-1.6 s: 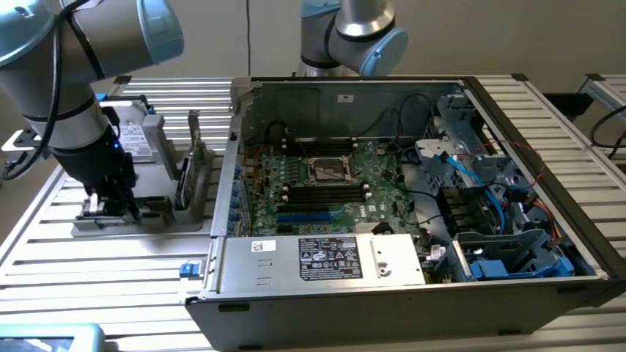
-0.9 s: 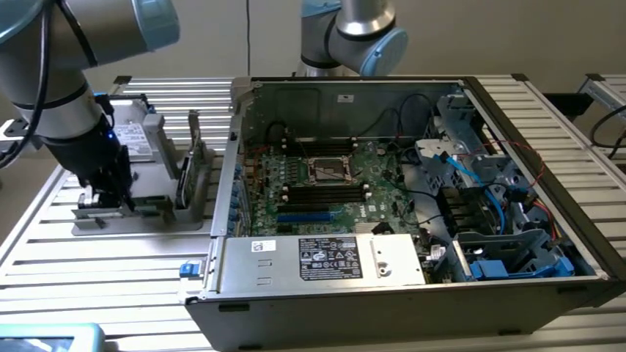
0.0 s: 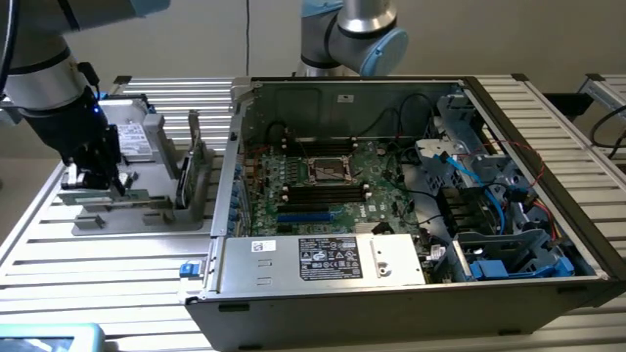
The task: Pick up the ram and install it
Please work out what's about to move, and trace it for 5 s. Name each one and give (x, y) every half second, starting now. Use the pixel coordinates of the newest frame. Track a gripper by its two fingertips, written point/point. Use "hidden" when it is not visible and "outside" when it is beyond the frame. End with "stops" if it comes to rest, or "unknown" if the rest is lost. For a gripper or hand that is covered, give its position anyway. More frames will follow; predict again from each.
green RAM stick: (104, 197) (99, 187) (96, 177) (98, 166) (102, 156) (110, 145) (119, 133) (135, 127) (153, 123) (171, 122) (189, 121)
gripper: (117, 194)/(117, 195) (111, 185)/(111, 186) (109, 174)/(109, 175) (112, 163)/(112, 165) (118, 152)/(117, 154) (126, 141)/(126, 142) (137, 129)/(137, 130) (154, 123)/(153, 124) (171, 119)/(171, 120) (189, 117)/(189, 118) (208, 117)/(208, 118)

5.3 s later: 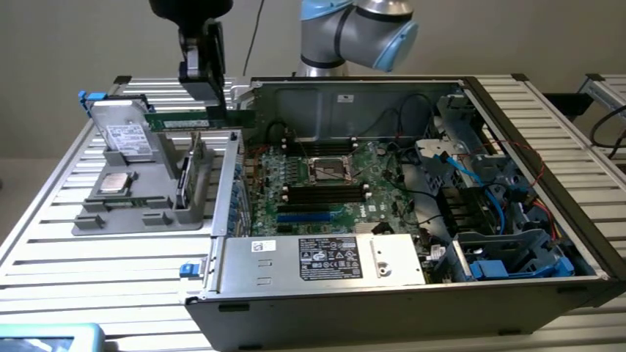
green RAM stick: (201, 120) (219, 120) (237, 119) (256, 120) (274, 120) (291, 123) (305, 124) (313, 123) (316, 123) stops
gripper: (219, 116)/(219, 117) (238, 116)/(238, 117) (256, 116)/(256, 117) (274, 115)/(274, 116) (293, 116)/(293, 117) (310, 119)/(310, 120) (324, 120)/(324, 121) (331, 119)/(331, 120) stops

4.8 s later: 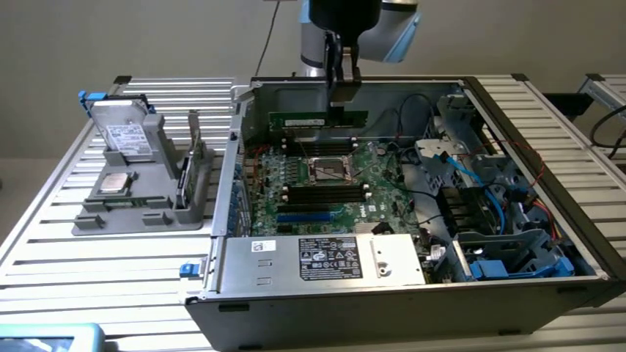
gripper: (334, 116)/(334, 117) (336, 120)/(336, 121) (337, 122)/(337, 123) (337, 122)/(338, 123) (337, 120)/(337, 121) (338, 121)/(338, 122) (338, 124)/(338, 124) (338, 124)/(338, 125) (338, 123)/(338, 124) (338, 124)/(339, 125) (339, 128)/(340, 129)

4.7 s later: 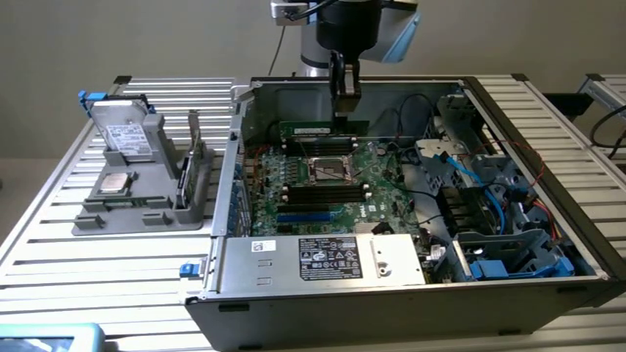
green RAM stick: (324, 129) (324, 133) (325, 137) (325, 141) (326, 145) (326, 148) (327, 151) (328, 154) stops
gripper: (339, 125)/(339, 126) (340, 130)/(340, 131) (340, 134)/(340, 135) (340, 139)/(340, 140) (340, 142)/(340, 143) (340, 145)/(340, 146) (341, 148)/(341, 148) (341, 150)/(341, 151) stops

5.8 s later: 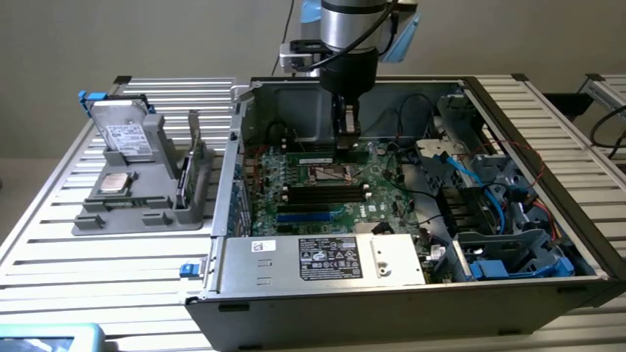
green RAM stick: (328, 159) (328, 161) (328, 163) (328, 165) (328, 167) (328, 169) (328, 171) (328, 173) stops
gripper: (340, 156)/(340, 157) (341, 157)/(341, 158) (341, 158)/(341, 159) (340, 161)/(341, 162) (341, 163)/(341, 164) (341, 165)/(341, 166) (341, 167)/(341, 167) (341, 169)/(341, 170) stops

